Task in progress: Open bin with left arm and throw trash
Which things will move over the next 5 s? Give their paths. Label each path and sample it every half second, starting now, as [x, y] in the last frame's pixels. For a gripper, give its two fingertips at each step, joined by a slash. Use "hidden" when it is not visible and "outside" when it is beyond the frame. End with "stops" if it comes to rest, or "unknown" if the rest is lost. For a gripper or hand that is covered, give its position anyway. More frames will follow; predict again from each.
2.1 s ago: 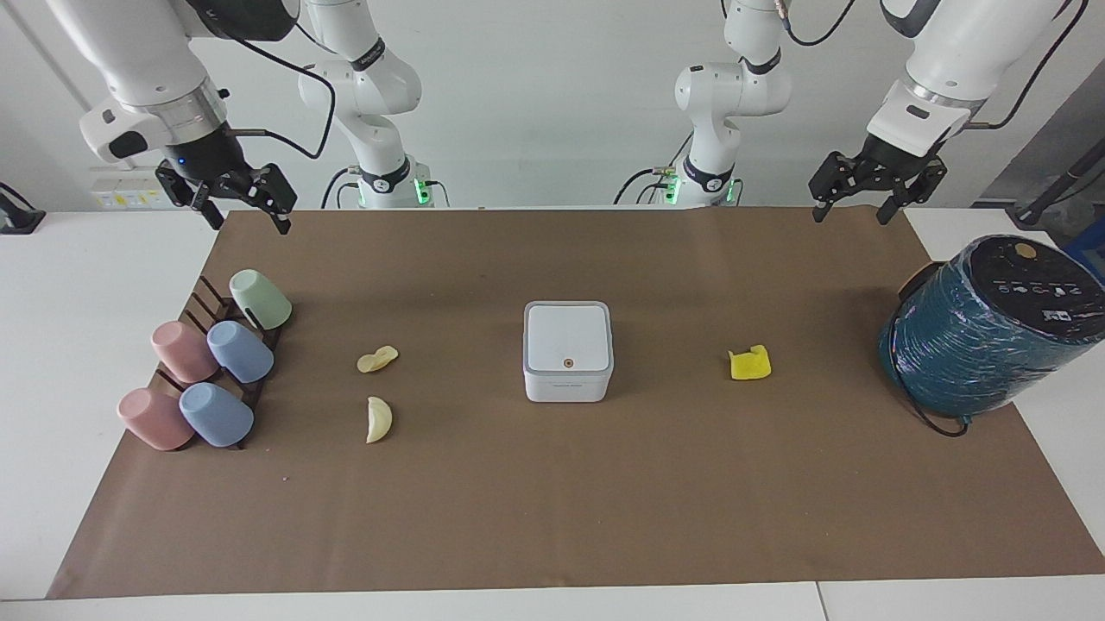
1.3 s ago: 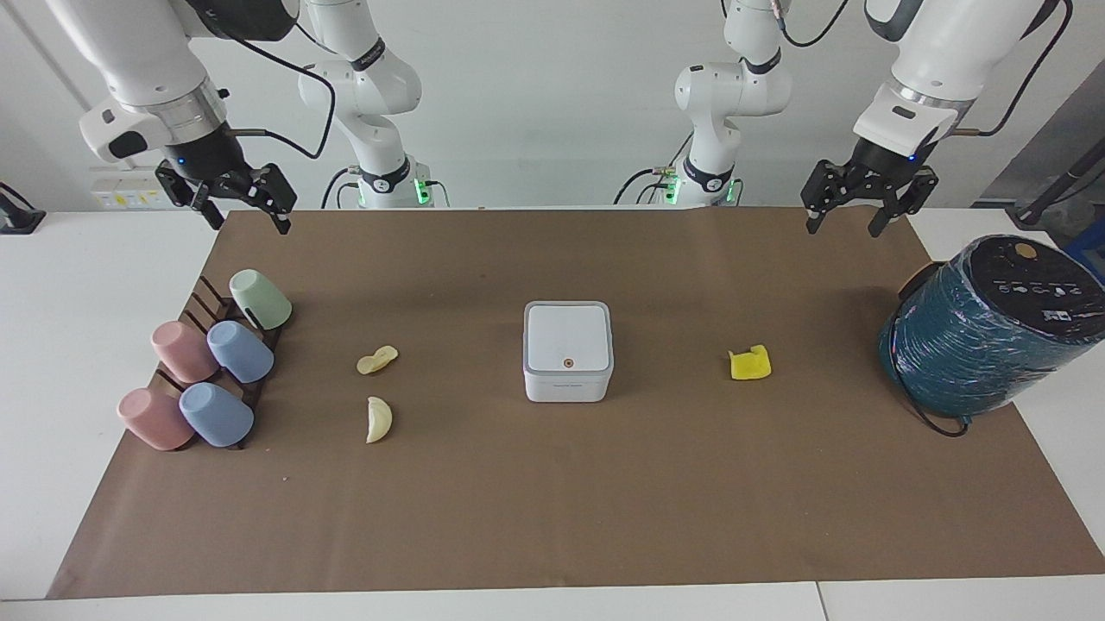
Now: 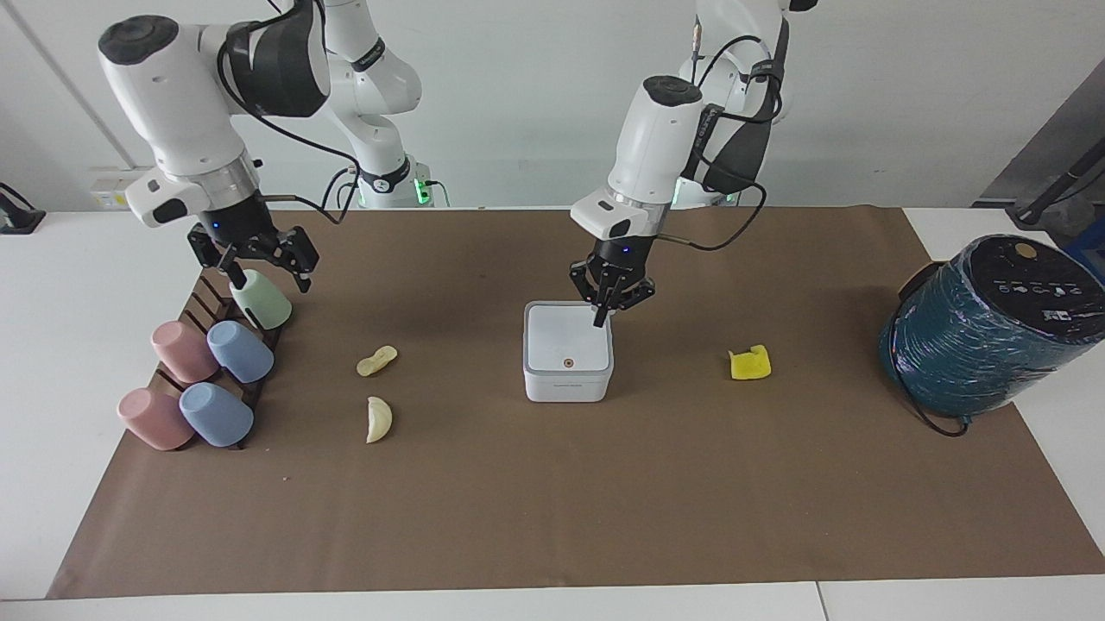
cream crescent-shaped dumpling: [378, 419] [378, 419] [378, 419] [377, 418] [383, 406] [448, 361] [537, 341] [559, 336] [550, 352] stops
robot's left gripper: [597, 325]/[598, 325] [579, 349]/[580, 349] [571, 358]/[572, 358] [586, 317]/[587, 317] [624, 273]/[625, 273] [680, 284]/[684, 284] [711, 314]/[757, 316] [734, 337]/[783, 340] [724, 369]/[770, 371] [734, 373]/[752, 374] [739, 366]/[742, 367]
robot's right gripper: [245, 287]/[305, 290] [310, 365]/[365, 364] [353, 417]/[404, 413] [374, 423]/[390, 422] [373, 406]/[379, 406] [452, 360]/[457, 361] [550, 334]/[555, 334] [563, 336]/[575, 337] [548, 334]/[586, 337] [514, 333]/[566, 338] [365, 345]/[420, 347]

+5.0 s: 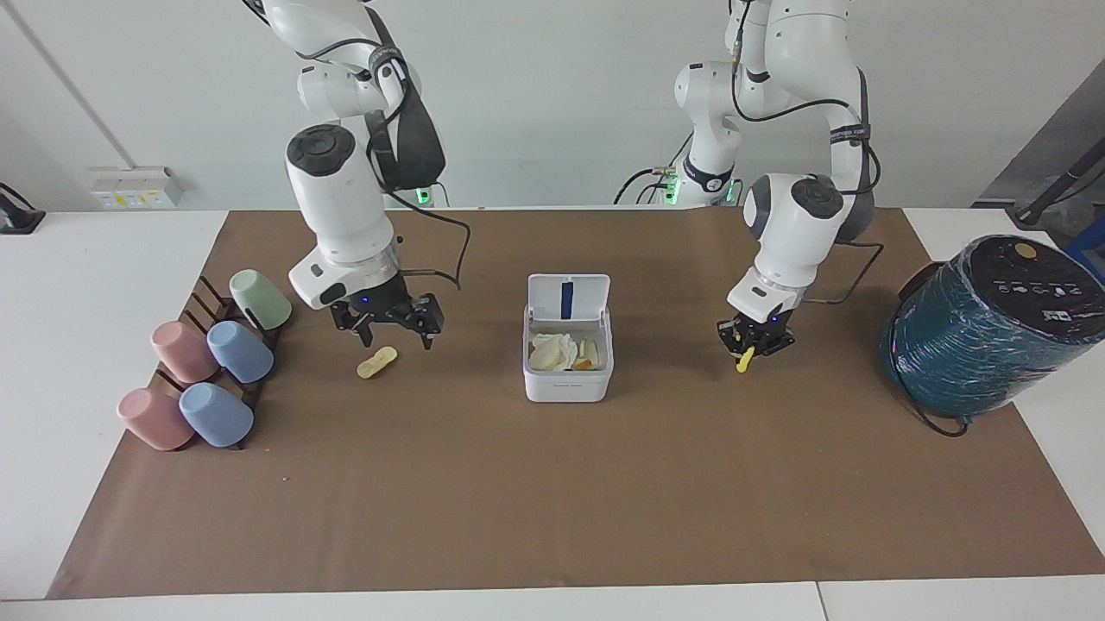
yellow scrap: [746, 357] [671, 348] [592, 326] [587, 348] stops
beige peanut shell: [376, 361] [376, 361] [376, 361] [373, 364] [366, 365] [389, 348] [485, 334] [560, 340] [577, 357] [583, 363] [584, 364]
robot's left gripper: [741, 367]/[743, 367] [670, 360]/[673, 361] [581, 335]/[591, 338] [556, 324]/[604, 335] [625, 331]/[676, 335] [701, 324]/[753, 327] [780, 271]/[840, 274] [819, 249]/[882, 251] [823, 241]/[884, 242] [824, 238]/[885, 239] [824, 231]/[886, 232]
robot's right gripper: [370, 344]/[425, 346] [343, 349]/[391, 352] [344, 350]/[385, 356] [359, 355]/[380, 359] [370, 361]/[371, 362] [388, 345]/[389, 345] [491, 319]/[492, 320] [571, 337]/[573, 338] [557, 334]/[576, 348] [547, 325]/[582, 347] [436, 333]/[487, 346]

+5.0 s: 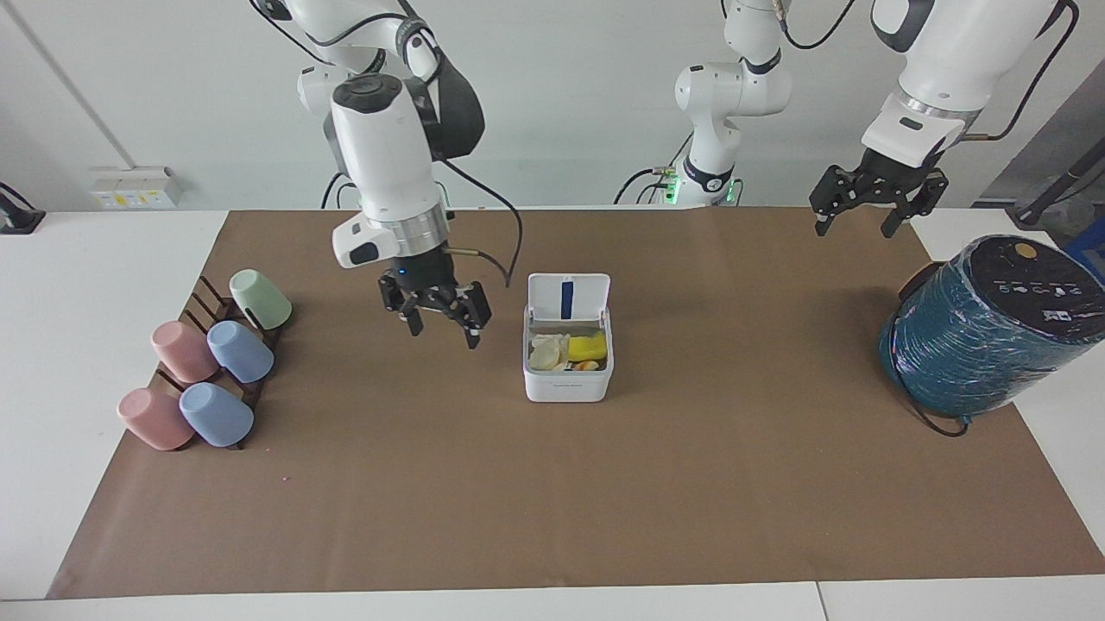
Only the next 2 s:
robot's right gripper: [423, 333]/[475, 345] [305, 290]/[366, 296] [209, 228]/[273, 234] [214, 227]/[277, 231] [220, 217]/[283, 220]

